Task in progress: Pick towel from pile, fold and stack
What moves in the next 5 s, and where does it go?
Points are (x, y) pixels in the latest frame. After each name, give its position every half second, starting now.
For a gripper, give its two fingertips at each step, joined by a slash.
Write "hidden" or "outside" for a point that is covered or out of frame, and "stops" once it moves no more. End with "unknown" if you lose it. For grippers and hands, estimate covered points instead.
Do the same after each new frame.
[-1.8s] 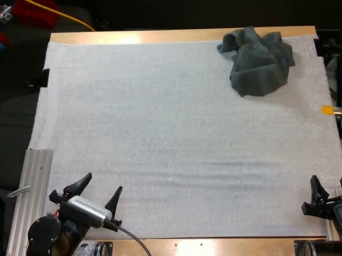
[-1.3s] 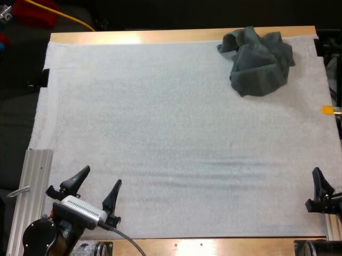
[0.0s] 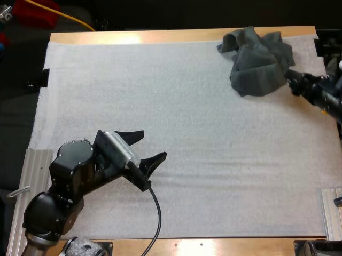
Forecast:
dark gray towel: (260, 70) (260, 70) (260, 70) (260, 70) (260, 70) (260, 70) (258, 70) (265, 69) (260, 74) (227, 85) (190, 102)
robot's right gripper: (289, 75)/(313, 73) (272, 60)/(292, 62) (269, 58)/(287, 64) (272, 64)/(284, 69) (270, 63)/(287, 68) (268, 62)/(287, 58) (267, 69)/(271, 68) (280, 44)/(281, 44) (270, 26)/(271, 25) (216, 49)/(217, 48) (194, 39)/(195, 38)

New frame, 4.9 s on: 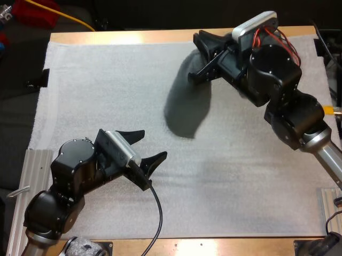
dark gray towel: (190, 93) (192, 137) (192, 165) (192, 180) (193, 182) (193, 182) (193, 182) (193, 182) (193, 182) (195, 171) (199, 148)
robot's left gripper: (146, 135)/(166, 152) (146, 135)/(166, 152) (146, 136)/(166, 152) (146, 135)/(166, 152) (143, 141)/(163, 157) (142, 158)/(161, 174) stops
robot's right gripper: (198, 35)/(199, 34) (182, 105)/(183, 104) (178, 187)/(179, 186) (183, 200)/(188, 185) (202, 165)/(217, 141) (213, 138)/(233, 122) (211, 142)/(229, 132) (207, 152)/(224, 144) (211, 151)/(219, 148) (217, 132)/(217, 132) (210, 92)/(211, 92)

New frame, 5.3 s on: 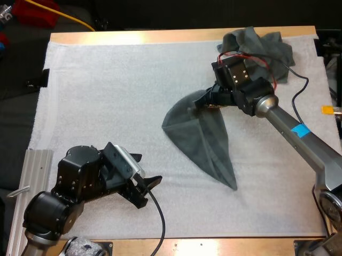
dark gray towel: (201, 134) (201, 134) (201, 134) (199, 136) (198, 138) (197, 140) (196, 142) stops
robot's right gripper: (210, 94)/(216, 89) (199, 111)/(210, 101) (198, 123)/(208, 115) (197, 124)/(203, 120) (197, 125)/(197, 125) (173, 141)/(174, 141) (157, 162)/(169, 150) (177, 129)/(194, 115) (180, 121)/(194, 110) (184, 118)/(193, 111) (193, 115)/(193, 114)

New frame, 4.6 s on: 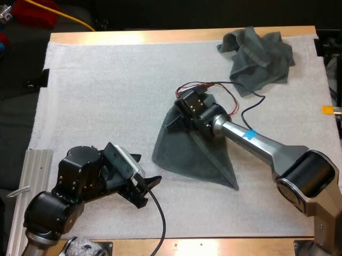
dark gray towel: (196, 143) (197, 144) (199, 145) (199, 145) (199, 145) (199, 145) (199, 145) (199, 145) (191, 145) (178, 144) (175, 146)
robot's left gripper: (142, 159)/(161, 175) (142, 158)/(161, 175) (146, 157)/(165, 171) (146, 157)/(165, 171) (151, 152)/(170, 164) (153, 150)/(173, 157) (155, 152)/(175, 154) (163, 153)/(170, 153) (161, 149)/(161, 149) (126, 135)/(126, 135) (120, 125)/(120, 125)
robot's right gripper: (186, 118)/(192, 112) (194, 115)/(195, 114) (198, 113)/(199, 113) (197, 115)/(199, 112) (198, 117)/(199, 116) (199, 119)/(200, 118) (199, 119)/(200, 118) (199, 119)/(200, 118) (201, 121)/(202, 120) (205, 122)/(206, 121) (214, 113)/(214, 113)

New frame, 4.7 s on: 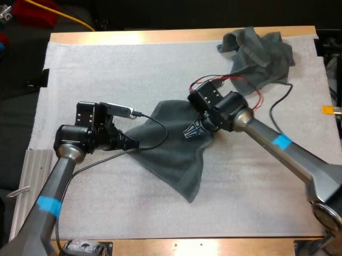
dark gray towel: (173, 143) (176, 148) (180, 153) (187, 157) (193, 155) (200, 150) stops
robot's left gripper: (124, 131)/(124, 131) (119, 124)/(119, 124) (111, 125)/(124, 127) (115, 128)/(135, 131) (118, 128)/(137, 131) (120, 128)/(139, 131) (120, 127)/(139, 131) (120, 128)/(139, 131) (123, 134)/(142, 137) (127, 134)/(145, 138) (127, 134)/(145, 137)
robot's right gripper: (209, 118)/(209, 117) (216, 112)/(217, 111) (220, 123)/(221, 122) (233, 139)/(234, 139) (248, 108)/(248, 107) (238, 118)/(255, 109) (219, 153)/(241, 146) (211, 184)/(230, 182) (209, 191)/(227, 194) (203, 185)/(219, 191) (212, 187)/(213, 187)

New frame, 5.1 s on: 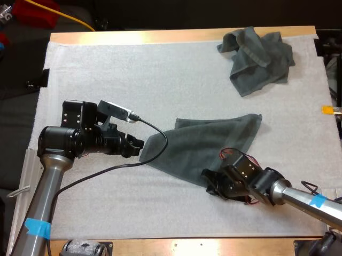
dark gray towel: (201, 151) (205, 151) (206, 151) (206, 151) (206, 151) (198, 148) (188, 144) (184, 150) (184, 177) (185, 186) (189, 173)
robot's left gripper: (127, 134)/(145, 137) (129, 146)/(147, 149) (139, 156)/(156, 157) (147, 166)/(163, 165) (155, 165)/(167, 163) (159, 164)/(160, 164) (150, 148)/(150, 148) (140, 155)/(141, 155) (134, 170)/(135, 170) (137, 176)/(138, 176) (141, 156)/(142, 156)
robot's right gripper: (212, 187)/(213, 187) (224, 190)/(225, 190) (224, 190)/(225, 190) (224, 190)/(225, 190) (224, 190)/(225, 190) (222, 187)/(223, 186) (217, 154)/(218, 154) (220, 148)/(221, 148) (225, 174)/(226, 173) (226, 190)/(227, 189) (225, 160)/(226, 159)

